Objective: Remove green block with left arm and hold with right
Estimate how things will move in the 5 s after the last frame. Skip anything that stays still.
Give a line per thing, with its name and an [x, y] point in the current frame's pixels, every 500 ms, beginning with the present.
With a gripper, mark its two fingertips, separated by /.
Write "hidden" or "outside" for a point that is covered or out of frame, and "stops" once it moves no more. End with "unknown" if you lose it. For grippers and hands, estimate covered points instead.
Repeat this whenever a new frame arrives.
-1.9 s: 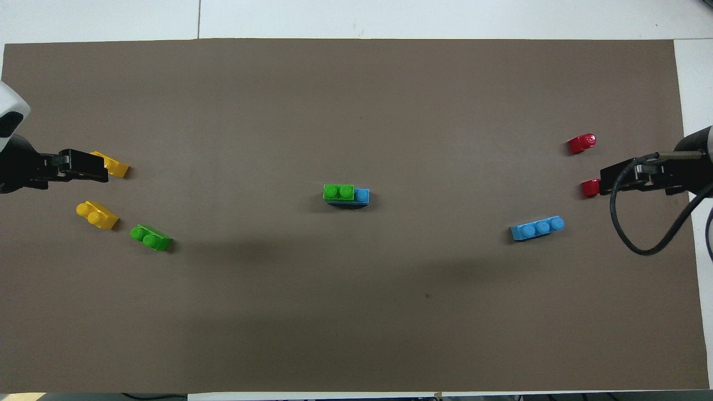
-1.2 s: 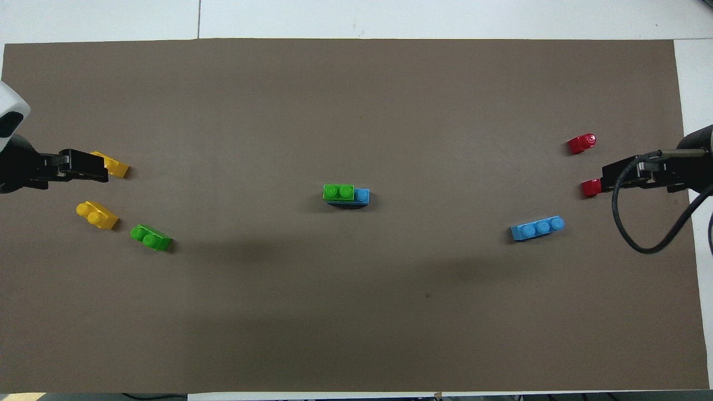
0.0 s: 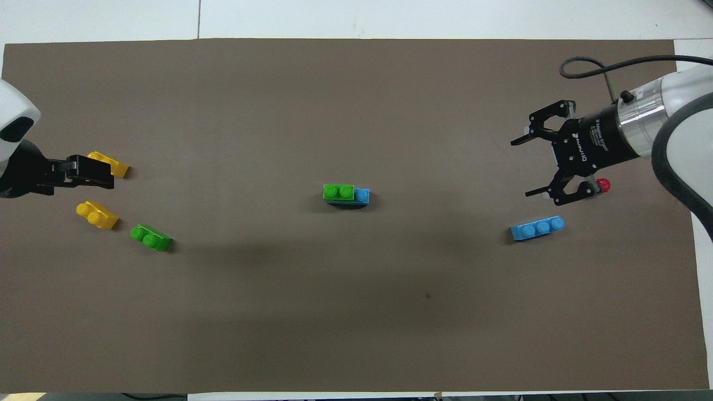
robot's left gripper: [107, 181]/[50, 187] [133, 176]/[78, 198] [182, 165]/[153, 214] [232, 166]/[226, 219] [291, 172]/[289, 221] [306, 172]/[309, 217] [321, 176]/[327, 218] [325, 172]/[332, 213] stops
robot's right gripper: [529, 191]/[515, 145] [468, 181]/[461, 138] [433, 187]/[430, 146] [405, 198]/[404, 158] [390, 200]/[391, 162] [374, 204]/[375, 167] [365, 209]/[367, 173] [363, 212]/[365, 177] [361, 210]/[364, 175] [357, 211]/[361, 176] [357, 203]/[359, 182]

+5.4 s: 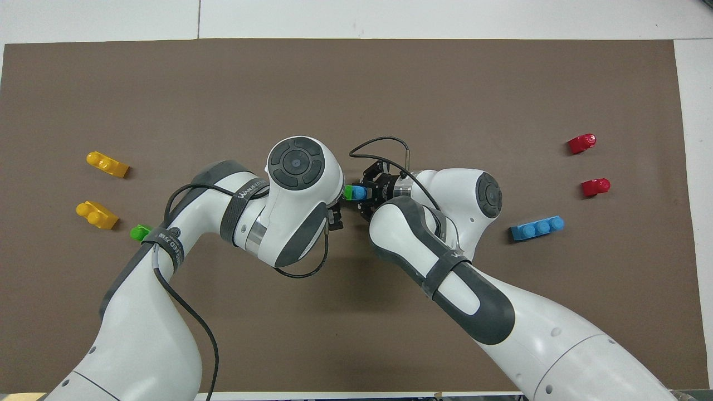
green block: [338, 193] [337, 191] [335, 186] [297, 184] [246, 182] [200, 180] [169, 179] [159, 178] stops
long blue block: [345, 195] [345, 195] [344, 194] [391, 180] [456, 161] [503, 152] [508, 169] stops
robot's left gripper: [327, 174]/[335, 213] [329, 182]/[333, 202] [329, 183]/[332, 199] [311, 179]/[315, 196] [252, 169]/[250, 186] [194, 168]/[187, 182] [158, 166]/[149, 179] [156, 164]/[148, 177] [154, 165]/[147, 178] [155, 166]/[147, 178] [157, 154]/[136, 185]
robot's right gripper: [355, 200]/[356, 185] [355, 200]/[356, 185] [355, 199]/[356, 185] [355, 199]/[356, 185] [409, 173]/[406, 158] [522, 152]/[517, 137] [521, 176]/[517, 162] [517, 180]/[514, 166] [518, 180]/[515, 164] [540, 175]/[533, 137] [591, 159]/[568, 124]

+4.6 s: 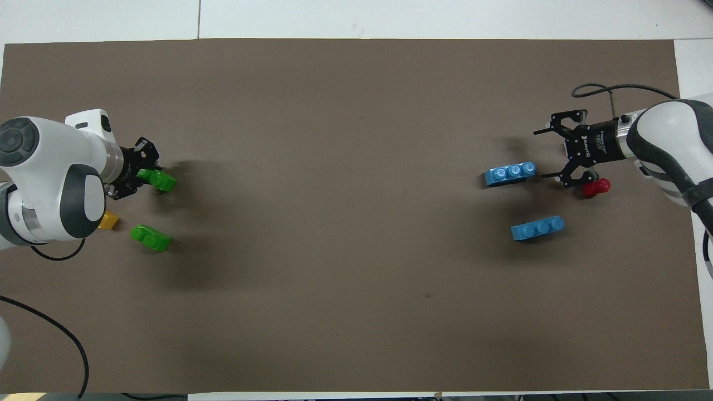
robot's left gripper: [155, 166]/[147, 178] [155, 151]/[133, 184] [132, 138]/[97, 169] [106, 157]/[55, 174] [92, 180]/[34, 190] [88, 190]/[28, 195] stops
robot's right gripper: [545, 173]/[537, 134] [599, 158]/[573, 125] [668, 149]/[621, 138] [687, 175]/[629, 177] [682, 174]/[623, 177] [680, 175]/[622, 179] [681, 177]/[622, 181] [671, 178]/[613, 182] [691, 179]/[631, 182] [693, 180]/[633, 183] [703, 176]/[641, 179]

